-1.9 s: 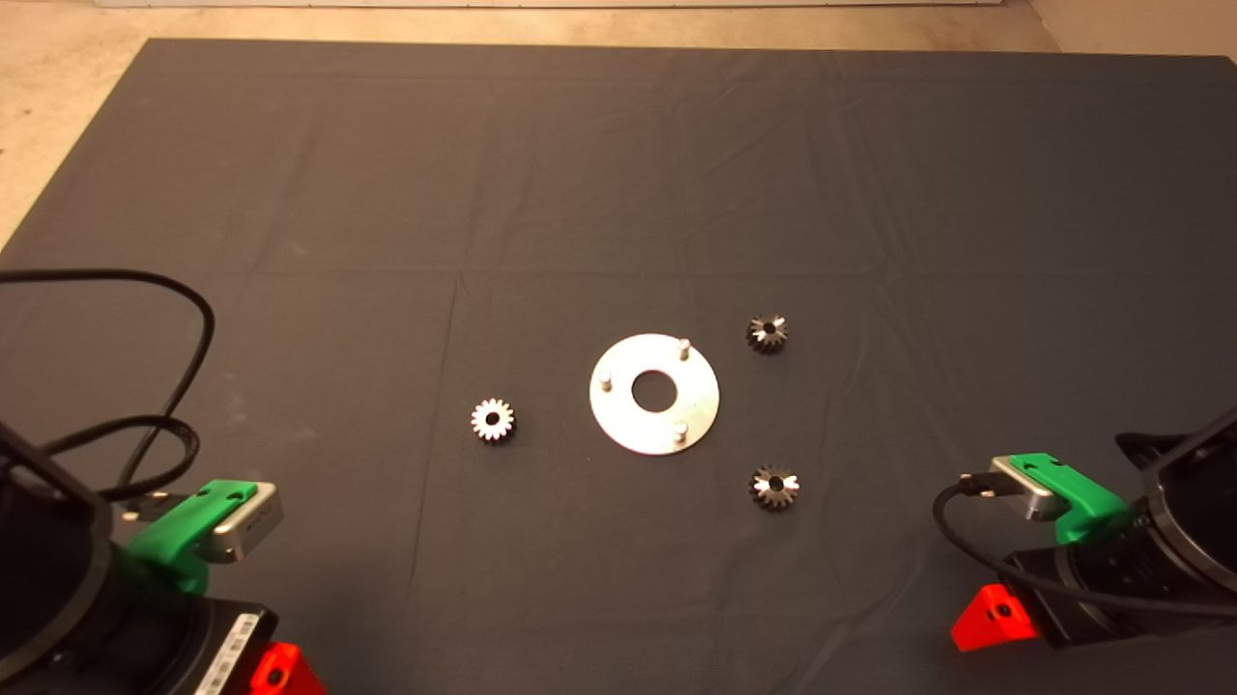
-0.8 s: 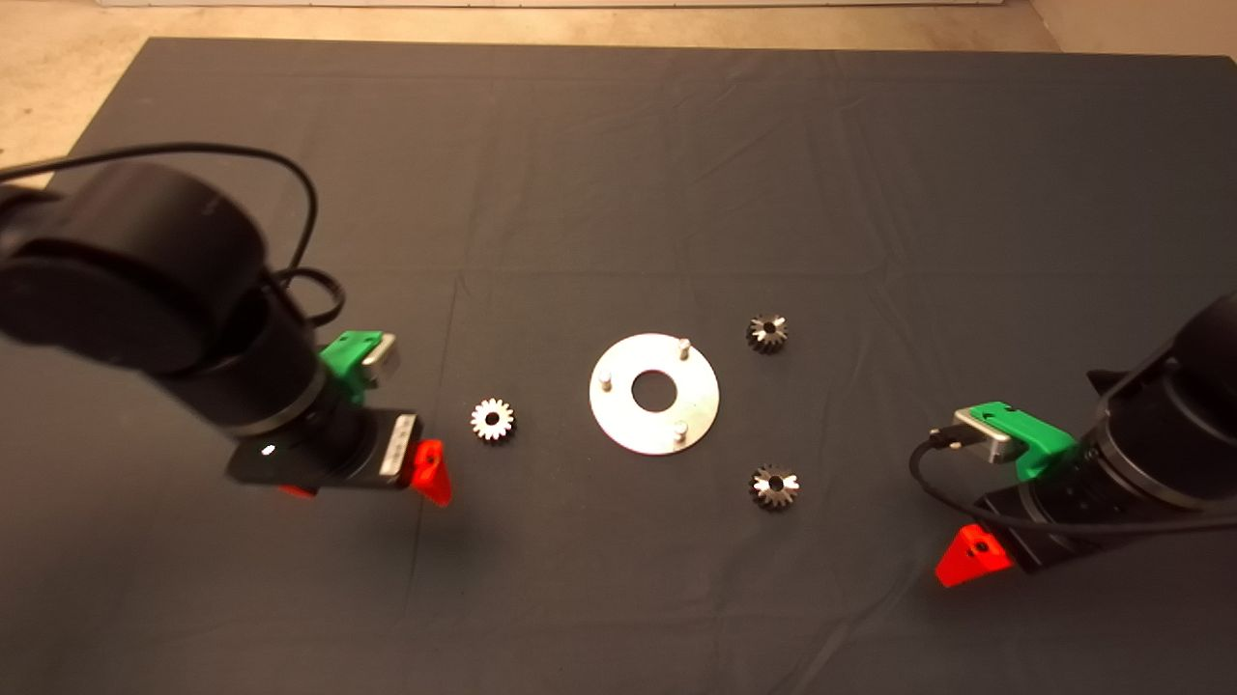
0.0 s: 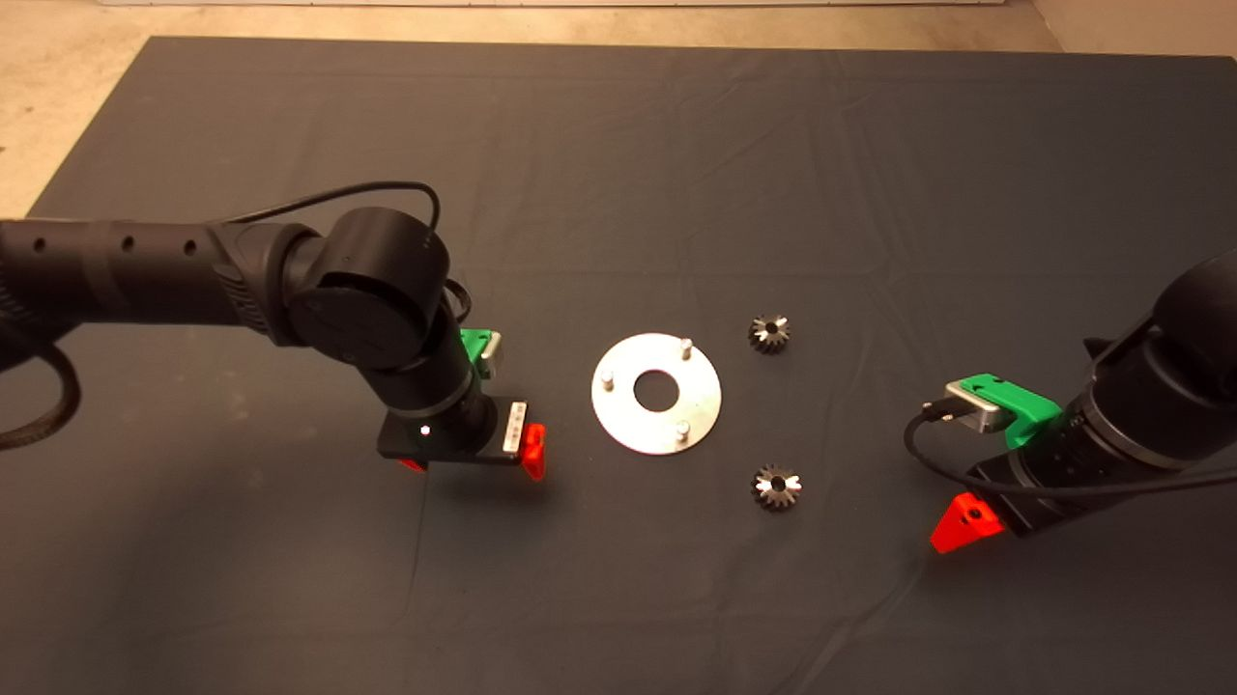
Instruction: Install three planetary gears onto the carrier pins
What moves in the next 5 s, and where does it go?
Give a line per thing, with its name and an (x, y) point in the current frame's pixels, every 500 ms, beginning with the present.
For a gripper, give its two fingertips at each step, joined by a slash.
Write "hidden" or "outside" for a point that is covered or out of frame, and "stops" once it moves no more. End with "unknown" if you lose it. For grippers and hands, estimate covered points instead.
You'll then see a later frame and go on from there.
robot's left gripper: (434, 471)/(532, 471) (433, 446)/(527, 442) (445, 450)/(535, 444) (474, 441)/(561, 438) (469, 433)/(553, 430) (473, 432)/(548, 431) (473, 431)/(539, 430) (478, 433)/(535, 432) (482, 433)/(530, 433) (485, 433)/(523, 432) (488, 432)/(519, 432)

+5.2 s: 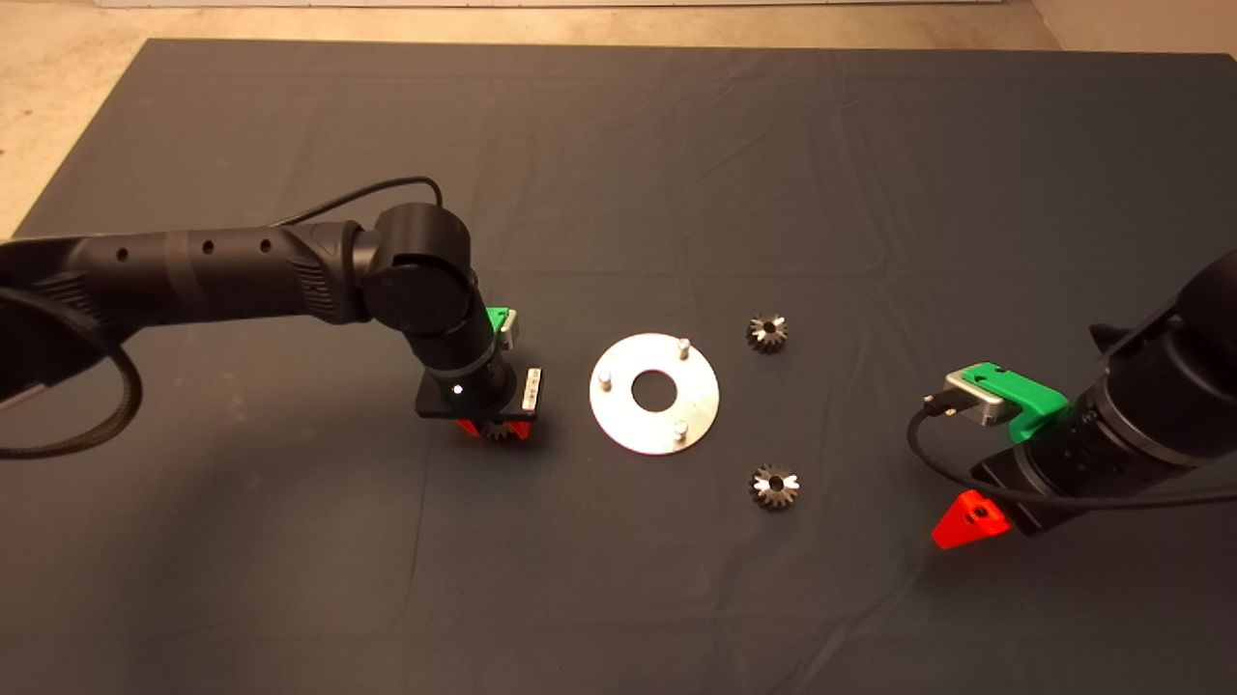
small steel gear: (495, 421) (495, 423) (497, 416) (538, 401) (560, 392) (588, 376) (593, 368) (595, 372) (597, 376) stops
robot's left gripper: (488, 431)/(518, 431) (485, 436)/(514, 437) (485, 430)/(515, 434) (528, 402)/(558, 410) (555, 395)/(584, 406) (581, 378)/(608, 388) (584, 365)/(612, 369) (586, 377)/(615, 379) (587, 382)/(616, 384) (590, 382)/(620, 384) (598, 382)/(627, 383)

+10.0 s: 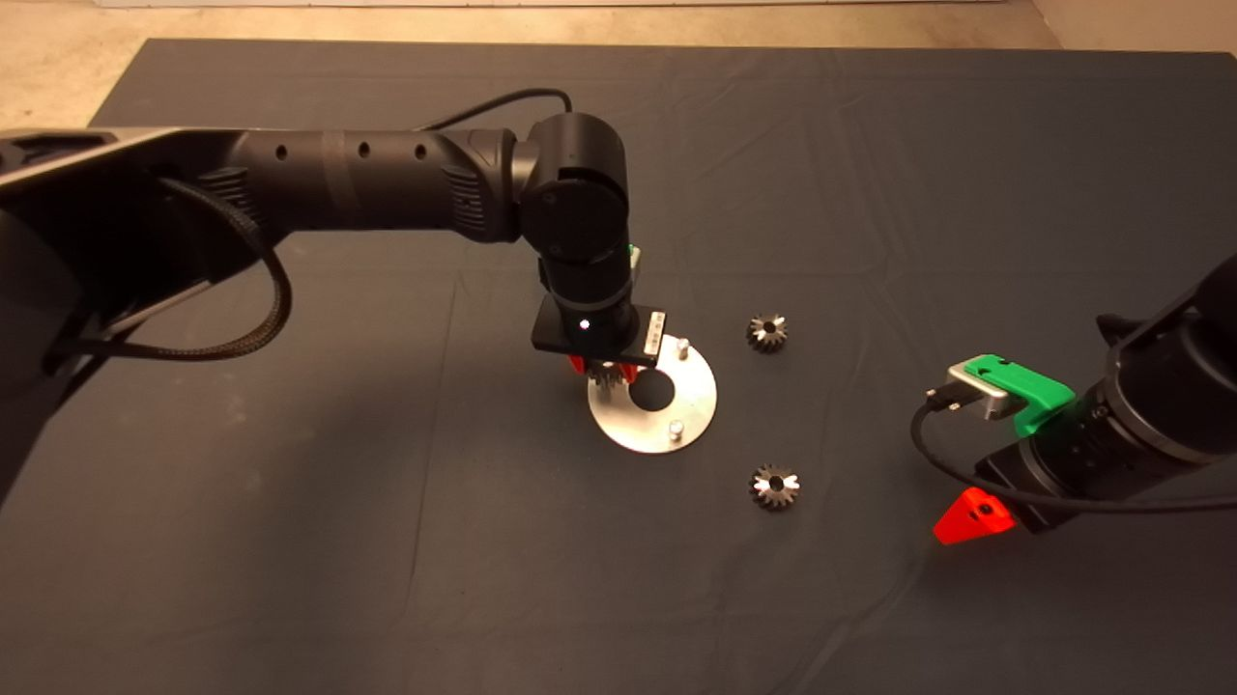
robot's left gripper: (597, 373)/(625, 376) (590, 377)/(618, 381) (590, 378)/(618, 381) (591, 380)/(618, 383) (590, 380)/(618, 383) (589, 379)/(619, 383) (582, 381)/(623, 386) (527, 390)/(587, 402) (331, 558)/(420, 568) (259, 617)/(362, 618) (255, 623)/(359, 623)
robot's right gripper: (948, 532)/(1030, 493) (948, 532)/(1031, 493) (948, 533)/(1031, 494) (949, 536)/(1031, 496) (949, 536)/(1031, 496) (950, 537)/(1031, 497) (950, 538)/(1031, 497) (905, 454)/(982, 423) (813, 368)/(879, 339) (763, 335)/(827, 307) (737, 339)/(798, 309)

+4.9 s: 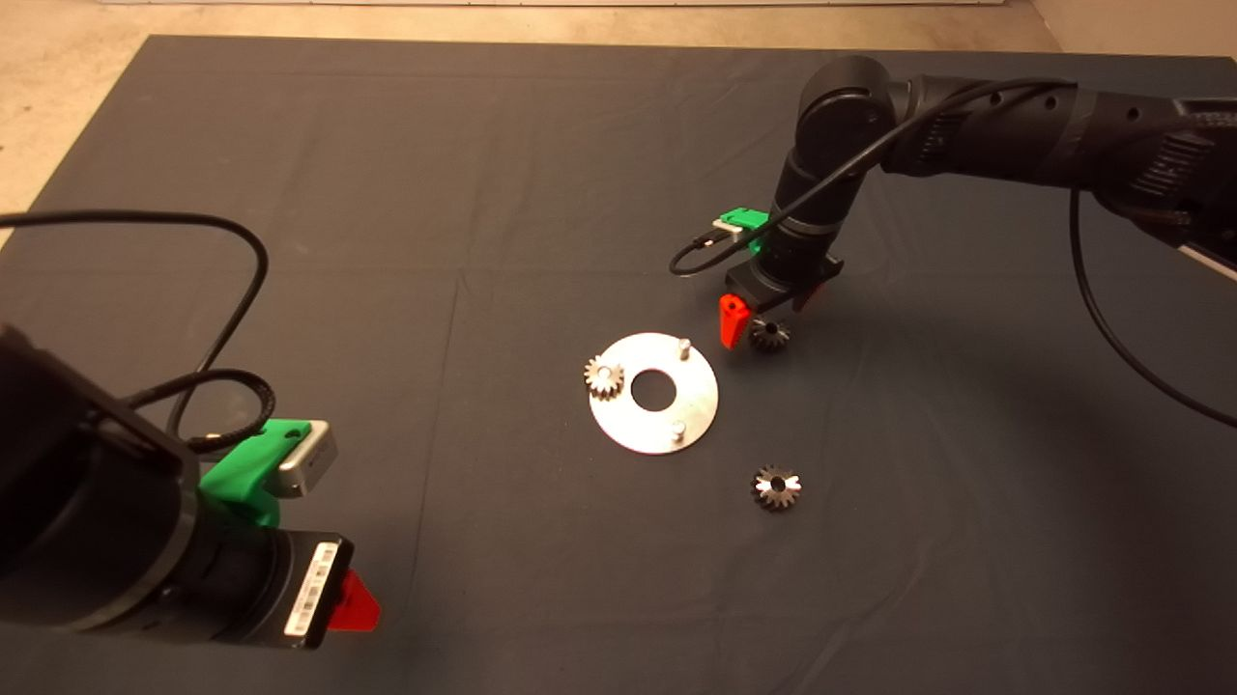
robot's left gripper: (255, 623)/(358, 623) (255, 623)/(358, 624) (250, 625)/(353, 624) (236, 626)/(341, 623) (196, 632)/(303, 625) (187, 634)/(294, 626) stops
robot's right gripper: (735, 340)/(796, 310) (737, 339)/(798, 309) (738, 342)/(799, 312) (742, 347)/(799, 319) (745, 346)/(796, 320) (748, 347)/(794, 324) (751, 351)/(791, 330) (755, 349)/(788, 332) stops

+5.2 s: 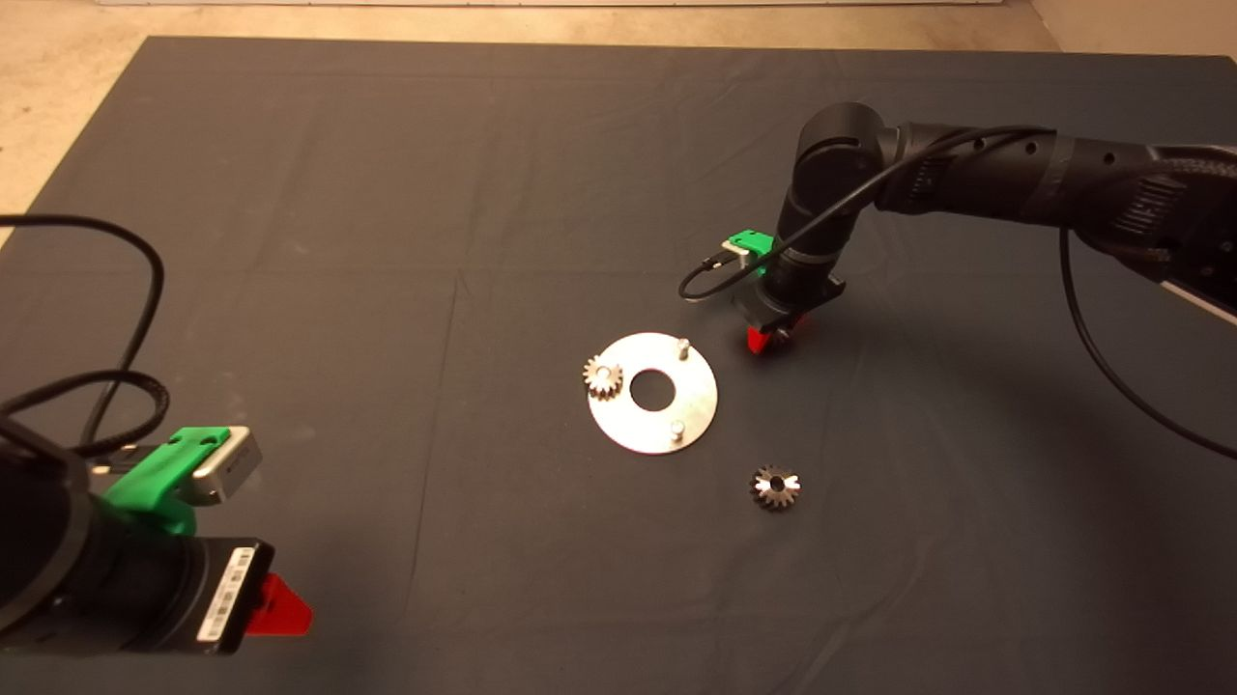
small steel gear: (773, 332) (757, 312) (715, 297) (701, 303) (695, 307) (694, 311) (694, 322) (691, 333) stops
robot's right gripper: (760, 345)/(785, 333) (747, 308)/(772, 295) (703, 309)/(727, 293) (687, 317)/(711, 301) (684, 321)/(709, 305) (683, 324)/(708, 307) (683, 335)/(707, 319) (682, 345)/(706, 329) (677, 354)/(700, 336) stops

